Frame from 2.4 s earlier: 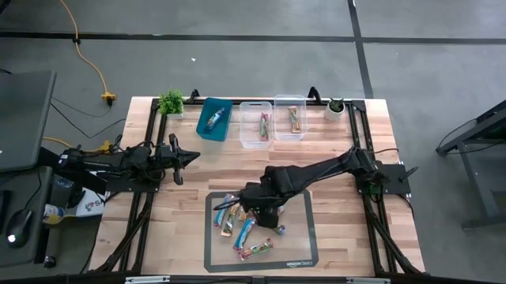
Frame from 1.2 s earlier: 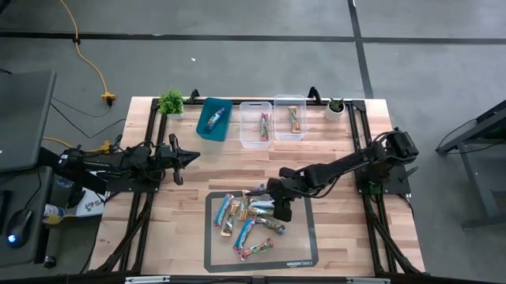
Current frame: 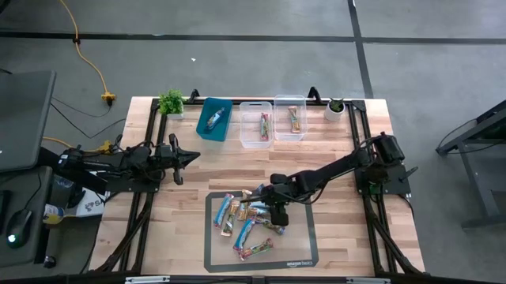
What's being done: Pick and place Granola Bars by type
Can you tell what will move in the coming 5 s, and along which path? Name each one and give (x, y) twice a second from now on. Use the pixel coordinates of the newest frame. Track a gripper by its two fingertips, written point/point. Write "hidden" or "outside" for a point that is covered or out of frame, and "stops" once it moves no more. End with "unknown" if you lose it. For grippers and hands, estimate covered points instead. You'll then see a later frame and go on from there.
blue and white granola bar: (262, 204) (262, 204) (262, 204) (261, 205) (257, 205) (247, 203) (232, 192) (247, 152) (271, 106) hidden hidden
robot's right gripper: (268, 211)/(268, 200) (268, 211)/(268, 200) (268, 211)/(268, 202) (268, 209)/(268, 204) (264, 210)/(264, 206) (253, 209)/(254, 206) (237, 198)/(237, 196) (228, 161)/(228, 159) (260, 106)/(263, 105) (293, 111)/(296, 111) (286, 119)/(289, 119)

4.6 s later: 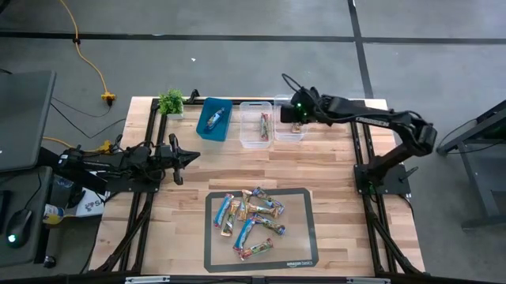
robot's right gripper: (292, 115)/(295, 116) (286, 119)/(290, 120) (284, 115)/(289, 115) (266, 112)/(270, 110) (264, 158)/(267, 152) (273, 189)/(276, 182) (269, 203)/(272, 197) (265, 203)/(270, 194) (263, 204)/(267, 195) stops

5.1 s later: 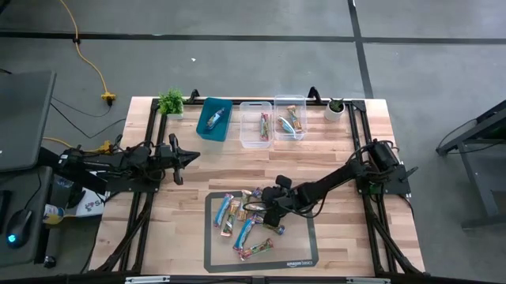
purple granola bar: (269, 200) (268, 199) (263, 195) (253, 185) (241, 157) (228, 125) (218, 105) (213, 104) (216, 109) (215, 113) hidden
robot's right gripper: (264, 204)/(266, 198) (263, 200)/(264, 198) (261, 192)/(261, 191) (251, 184)/(251, 184) (228, 157)/(228, 157) (220, 117)/(220, 116) (216, 105)/(217, 104) (208, 104)/(209, 104) (216, 109)/(216, 109) (214, 110)/(217, 110) (209, 112)/(213, 111)

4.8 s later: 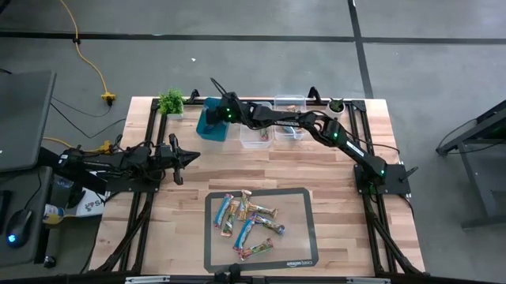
robot's right gripper: (213, 111)/(217, 110) (198, 113)/(201, 110) (214, 122)/(217, 117) (245, 164)/(245, 158) (257, 192)/(259, 186) (268, 216)/(270, 210) (264, 221)/(266, 215) (260, 218)/(262, 211) (256, 211)/(258, 200) (257, 216)/(260, 205) (259, 213)/(261, 204)

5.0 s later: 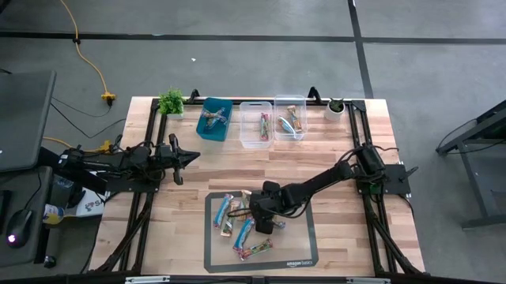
gold granola bar: hidden hidden hidden (253, 177) (270, 129) (284, 117) (285, 123) (284, 123) (281, 123) (280, 123) hidden
robot's right gripper: (259, 213)/(261, 204) (257, 210)/(258, 206) (253, 205)/(254, 202) (248, 174)/(250, 172) (264, 124)/(267, 123) (284, 105)/(287, 104) (283, 114)/(286, 113) (283, 119)/(287, 119) (286, 112)/(293, 111) (278, 103)/(284, 100) (265, 136)/(269, 131)

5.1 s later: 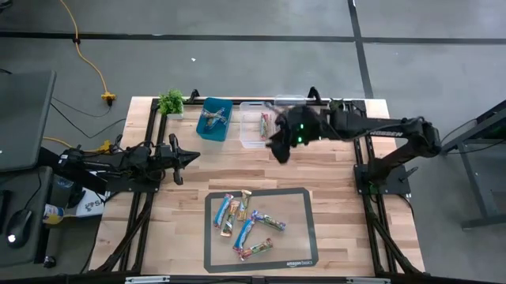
purple granola bar: (269, 221) (269, 221) (269, 221) (269, 221) (269, 221) (269, 221) (269, 221) (262, 210) (244, 186) (226, 162) (228, 110)
robot's right gripper: (265, 146)/(268, 140) (271, 196)/(273, 188) (276, 225)/(278, 216) (269, 225)/(272, 215) (265, 225)/(268, 215) (265, 223)/(269, 214) (266, 221)/(268, 216) (265, 218)/(265, 216) (251, 207)/(252, 205) (223, 163)/(224, 162) (225, 109)/(226, 108)

